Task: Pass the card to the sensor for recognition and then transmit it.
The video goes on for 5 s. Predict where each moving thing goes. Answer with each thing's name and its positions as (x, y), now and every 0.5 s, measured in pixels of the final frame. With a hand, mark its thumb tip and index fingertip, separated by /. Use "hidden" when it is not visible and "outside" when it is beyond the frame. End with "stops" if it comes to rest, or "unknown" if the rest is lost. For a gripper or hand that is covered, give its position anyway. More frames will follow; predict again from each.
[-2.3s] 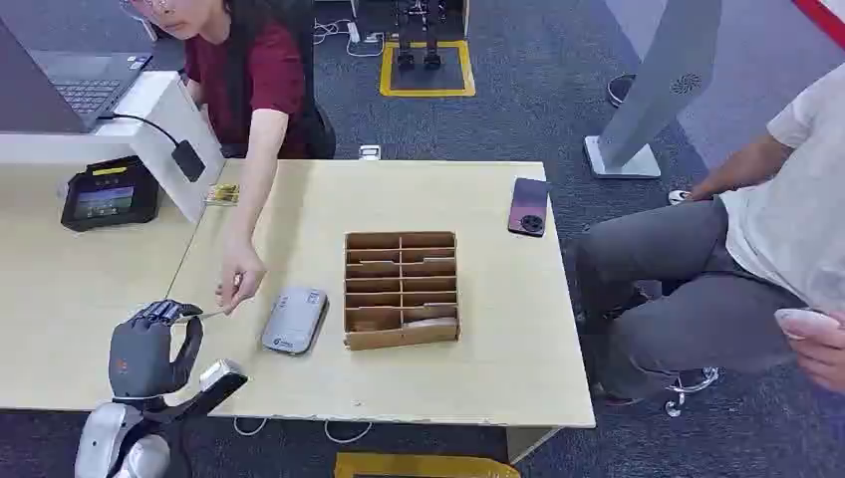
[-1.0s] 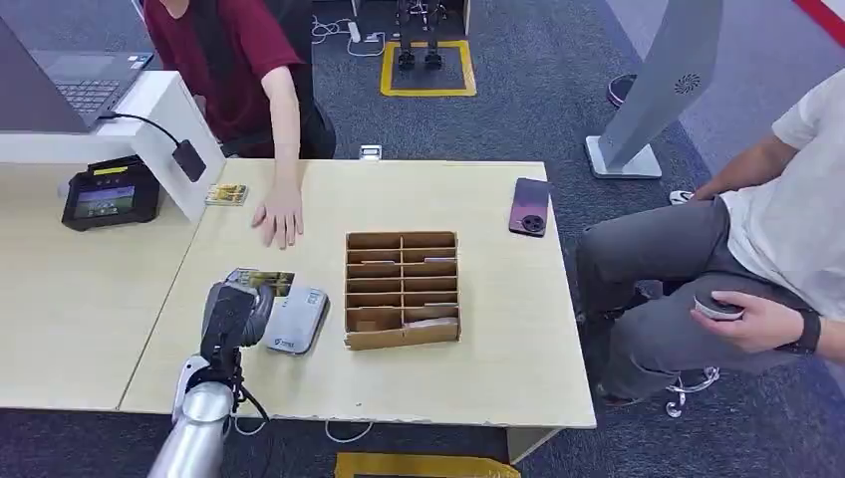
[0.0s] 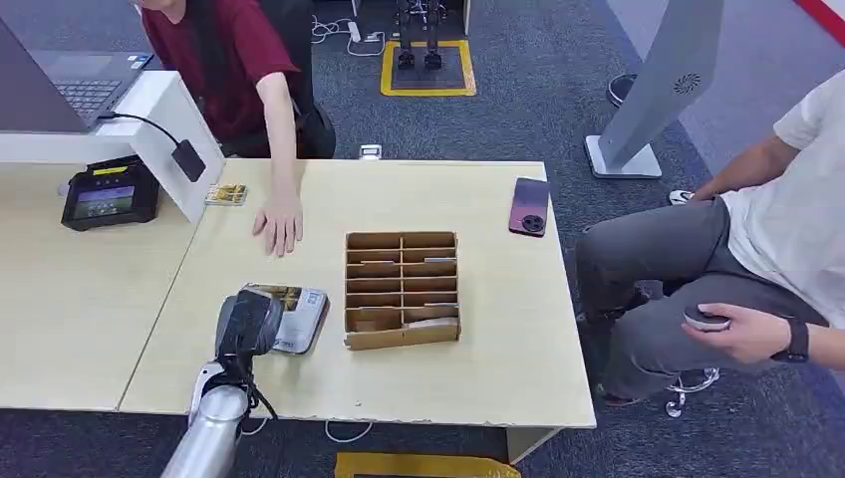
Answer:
yellow printed card: (272, 297) (277, 306) (275, 312) (274, 312) (268, 287) (222, 167) (219, 137) (230, 135) (238, 133) hidden hidden
round white device: (708, 318) (693, 324) (689, 328) (712, 272) (762, 167) (695, 142) (678, 152) (680, 166) (681, 177) hidden hidden
robot hand: (277, 304)/(264, 294) (275, 312)/(261, 304) (270, 316)/(260, 307) (266, 316)/(256, 307) (268, 293)/(256, 282) (227, 174)/(213, 164) (228, 150)/(210, 122) (242, 156)/(220, 104) (256, 166)/(237, 97) (270, 193)/(277, 132) (323, 283)/(347, 219)
human hand on the left: (253, 234)/(268, 254) (255, 234)/(268, 254) (257, 234)/(268, 254) (257, 236)/(268, 254) (259, 234)/(269, 252) (265, 207)/(275, 231) (264, 178)/(268, 197) (261, 150)/(258, 162) (255, 137)/(247, 144) (238, 186)/(235, 194) (228, 192)/(226, 203)
human hand on the right: (698, 306)/(683, 326) (685, 313)/(671, 331) (680, 317)/(666, 336) (706, 259)/(682, 278) (780, 157)/(727, 168) (708, 136)/(670, 141) (688, 147)/(654, 151) (690, 162)/(654, 166) (711, 175)/(677, 178) (810, 183)/(793, 186) (805, 192)/(790, 195)

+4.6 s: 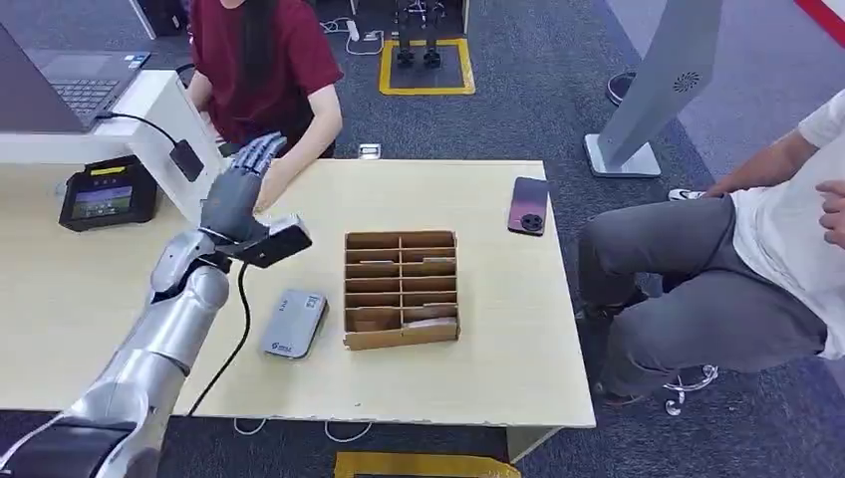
robot hand: (273, 198)/(285, 139) (336, 305)/(362, 239) (377, 362)/(410, 292) (381, 350)/(410, 279) (376, 343)/(402, 270) (371, 338)/(393, 263) (371, 338)/(393, 264) (368, 339)/(391, 265) (374, 313)/(380, 287) (369, 319)/(377, 289) (365, 322)/(374, 287)
human hand on the left: (235, 195)/(232, 205) (227, 191)/(224, 203) (220, 191)/(217, 204) (218, 194)/(214, 207) stops
human hand on the right: (829, 185)/(816, 188) (799, 194)/(783, 197) (774, 203)/(754, 208) (761, 211)/(737, 217) (753, 218)/(728, 223) (747, 221)/(724, 226) (750, 222)/(730, 226) (751, 227)/(734, 232) (751, 227)/(733, 232) (778, 187)/(754, 188) (798, 157)/(770, 155)

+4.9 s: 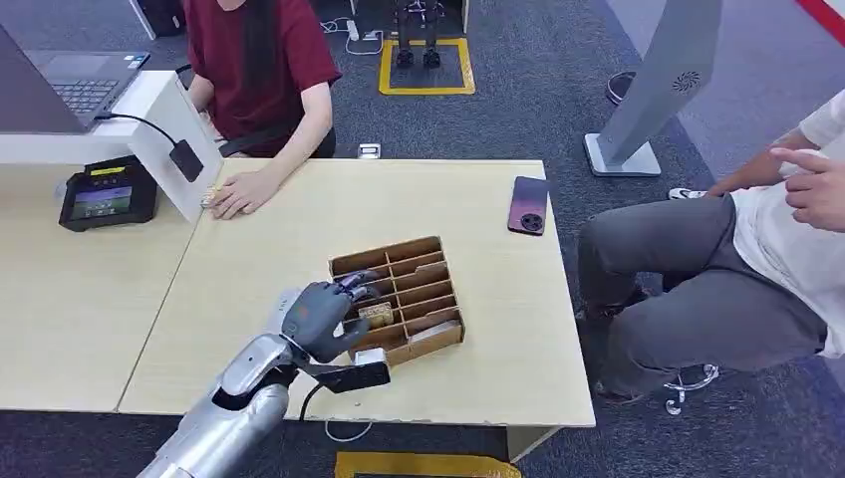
robot hand: (366, 324)/(374, 292) (363, 315)/(374, 265) (361, 307)/(375, 239) (359, 302)/(375, 219) (359, 313)/(378, 236) (359, 325)/(380, 252) (359, 334)/(380, 261) (357, 347)/(381, 268) (345, 340)/(366, 255) (332, 333)/(351, 245) (322, 336)/(341, 252)
human hand on the left: (215, 193)/(209, 207) (215, 192)/(209, 206) (215, 192)/(209, 204) (215, 191)/(209, 203) (215, 191)/(209, 204) (215, 191)/(210, 205) (216, 191)/(211, 206) (294, 238)/(304, 244) (316, 266)/(327, 273) (329, 252)/(340, 261) (357, 217)/(378, 229)
human hand on the right: (800, 154)/(771, 152) (791, 169)/(764, 169) (781, 184)/(756, 187) (772, 198)/(748, 204) (780, 202)/(758, 208) (788, 206)/(767, 213) (818, 191)/(799, 196) outside outside (842, 202)/(830, 207) (836, 210)/(819, 216)

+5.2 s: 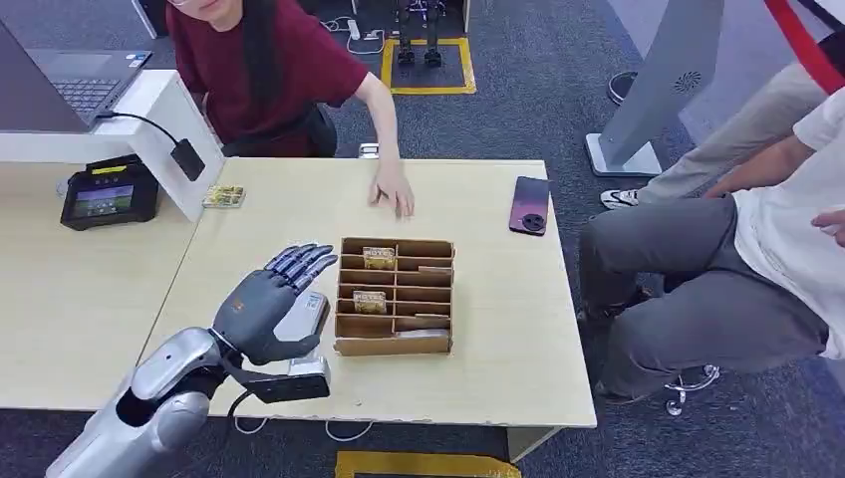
robot hand: (318, 339)/(337, 257) (318, 345)/(338, 266) (318, 351)/(340, 274) (329, 358)/(353, 281) (339, 364)/(362, 289) (347, 362)/(368, 286) (353, 361)/(373, 285) (357, 362)/(376, 287) (359, 359)/(377, 285) stops
human hand on the left: (371, 203)/(397, 217) (373, 185)/(390, 200) (375, 166)/(382, 184) (375, 162)/(380, 181) (374, 162)/(381, 182) (376, 182)/(391, 197) (378, 192)/(396, 205) stops
human hand on the right: (832, 215)/(812, 222) (825, 213)/(804, 221) (819, 212)/(796, 219) (809, 209)/(787, 218) (795, 212)/(773, 220) (788, 214)/(764, 222) (780, 215)/(757, 223) (774, 216)/(751, 224) stops

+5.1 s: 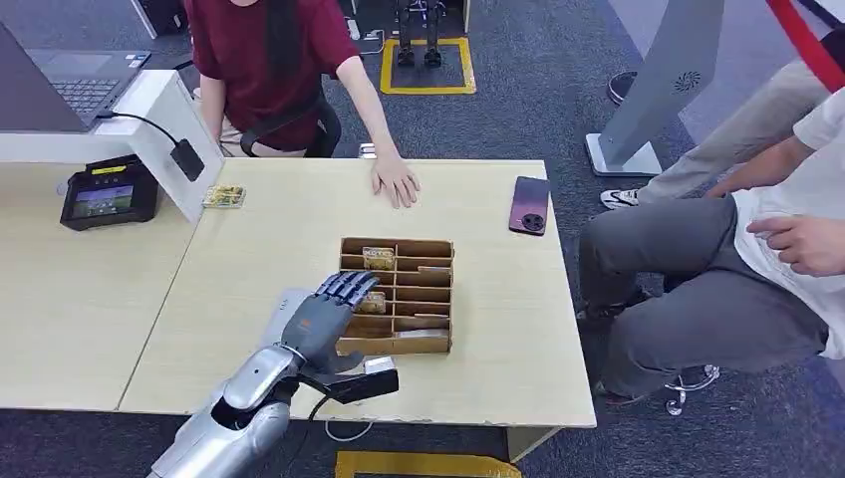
brown divided card organizer: (395, 297) (395, 297) (395, 297) (395, 297) (395, 297) (393, 300) (391, 303) (389, 307) stops
robot hand: (363, 354)/(378, 279) (362, 354)/(377, 278) (359, 352)/(373, 276) (359, 351)/(373, 275) (359, 351)/(373, 275) (361, 339)/(374, 295) (361, 328)/(372, 317) (353, 331)/(359, 323) (352, 330)/(358, 311) (353, 314)/(360, 237) (312, 260)/(318, 166)
human hand on the right: (770, 219)/(746, 228) (770, 215)/(746, 223) (771, 212)/(747, 220) (776, 209)/(754, 217) (780, 211)/(759, 219) (781, 214)/(761, 222) (782, 216)/(762, 224) (795, 204)/(777, 212) (842, 164)/(830, 169) outside outside

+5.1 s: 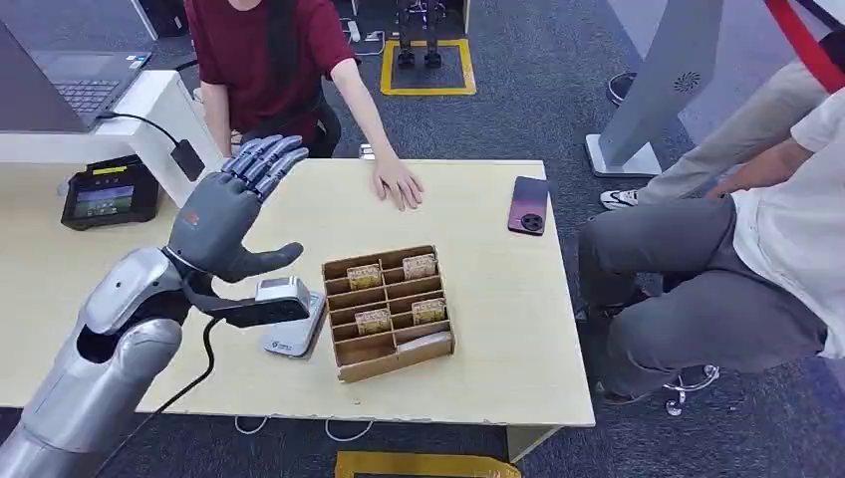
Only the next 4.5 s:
robot hand: (301, 247)/(308, 152) (316, 295)/(342, 212) (322, 321)/(350, 244) (325, 334)/(350, 259) (325, 338)/(349, 264) (331, 342)/(354, 268) (340, 346)/(364, 272) (344, 349)/(368, 276) (347, 350)/(371, 278) (355, 348)/(378, 275)
human hand on the left: (382, 198)/(403, 209) (340, 226)/(356, 235) (317, 247)/(329, 255) (335, 242)/(351, 251) (362, 229)/(384, 241) (363, 213)/(387, 227) (348, 193)/(370, 211) stops
human hand on the right: outside (843, 197)/(832, 202) (841, 197)/(826, 203) (834, 197)/(817, 204) (826, 197)/(807, 205) (819, 196)/(799, 206) (813, 194)/(792, 205) (803, 194)/(781, 205) (793, 194)/(770, 205) (784, 196)/(762, 206)

